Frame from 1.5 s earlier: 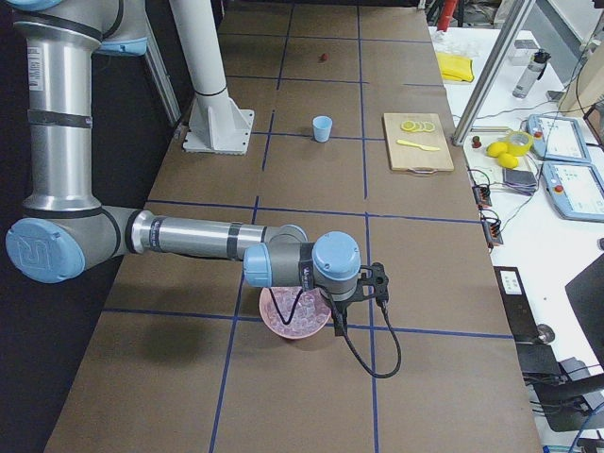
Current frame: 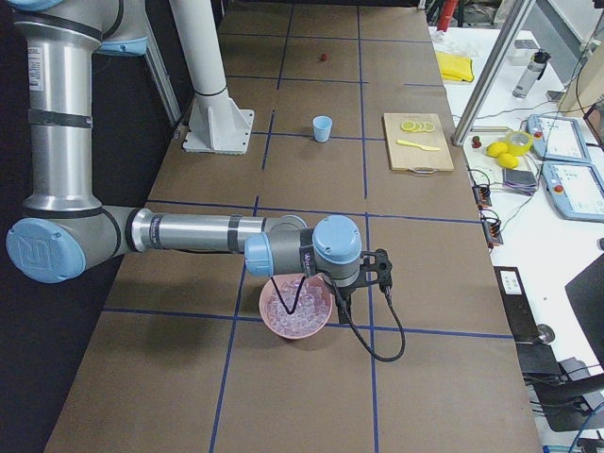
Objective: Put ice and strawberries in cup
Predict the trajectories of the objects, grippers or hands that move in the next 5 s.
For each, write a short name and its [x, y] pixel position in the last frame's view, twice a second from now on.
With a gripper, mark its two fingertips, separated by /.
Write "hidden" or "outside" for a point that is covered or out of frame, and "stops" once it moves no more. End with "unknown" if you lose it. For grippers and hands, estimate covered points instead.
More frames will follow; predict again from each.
robot gripper: [344, 324]/[344, 319] [338, 321]/[337, 316] [331, 318]/[329, 312] [326, 316]/[326, 311] [322, 317]/[326, 312] [318, 317]/[326, 314] [315, 318]/[324, 315] [311, 319]/[321, 316] stops

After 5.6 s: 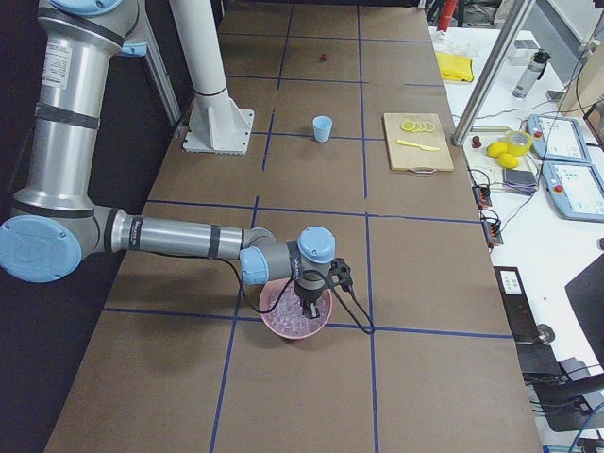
clear ice cube: [314, 317] [326, 300] [338, 282] [368, 229] [381, 179] [356, 152] [330, 125] hidden hidden hidden hidden
robot gripper: [311, 318]/[317, 316] [323, 301]/[329, 299] [335, 283]/[342, 282] [364, 231]/[372, 228] [377, 180]/[385, 178] [353, 153]/[359, 151] [328, 125]/[332, 124] [324, 120]/[328, 119] stops

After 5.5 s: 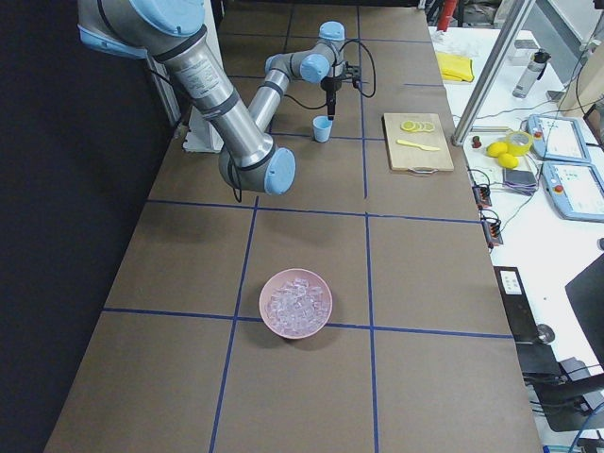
robot gripper: [330, 120]/[333, 119] [336, 137]/[339, 136] [342, 154]/[346, 153] [338, 198]/[343, 196] [331, 251]/[338, 248] [320, 296]/[327, 292] [310, 310]/[318, 306] [301, 325]/[310, 320] stops

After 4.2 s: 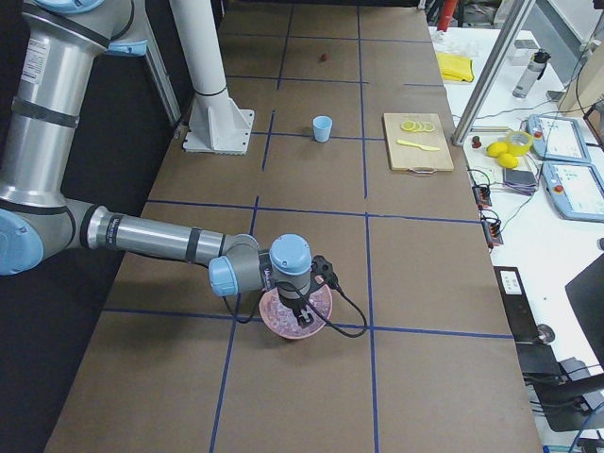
clear ice cube: [305, 327] [305, 327] [305, 327] [305, 327] [305, 327] [305, 326] [307, 322] [308, 318] [311, 307] [324, 264] [360, 202]
robot gripper: [304, 327]/[312, 323] [304, 328]/[312, 323] [303, 328]/[312, 323] [303, 328]/[312, 324] [301, 329]/[310, 325] [301, 329]/[309, 325] [303, 325]/[311, 321] [305, 320]/[312, 317] [309, 309]/[315, 306] [321, 266]/[328, 262] [356, 204]/[364, 201]

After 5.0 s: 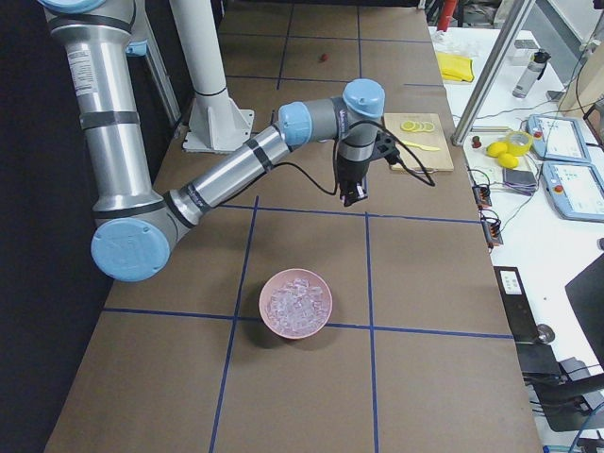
clear ice cube: [362, 198] [363, 164] [348, 131] [338, 121] [329, 118] hidden hidden hidden hidden hidden hidden
robot gripper: [359, 200]/[366, 197] [359, 166]/[367, 163] [345, 133]/[352, 130] [335, 123]/[340, 120] [327, 119]/[331, 117] [322, 117]/[326, 116] [322, 118]/[326, 117] [321, 119]/[325, 118] [326, 127]/[330, 126] [334, 138]/[338, 137] [338, 157]/[342, 156]

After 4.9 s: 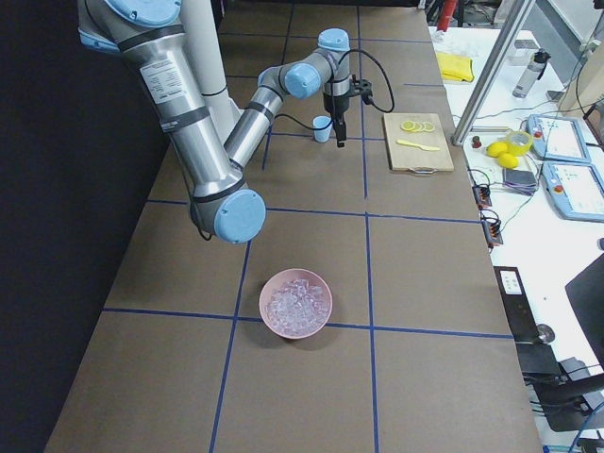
robot gripper: [340, 147]/[343, 146] [332, 191]/[337, 190] [324, 235]/[330, 233] [317, 279]/[323, 277] [311, 291]/[318, 289] [305, 301]/[312, 299] [300, 307]/[308, 306] [297, 309]/[305, 307] [294, 311]/[303, 309] stops

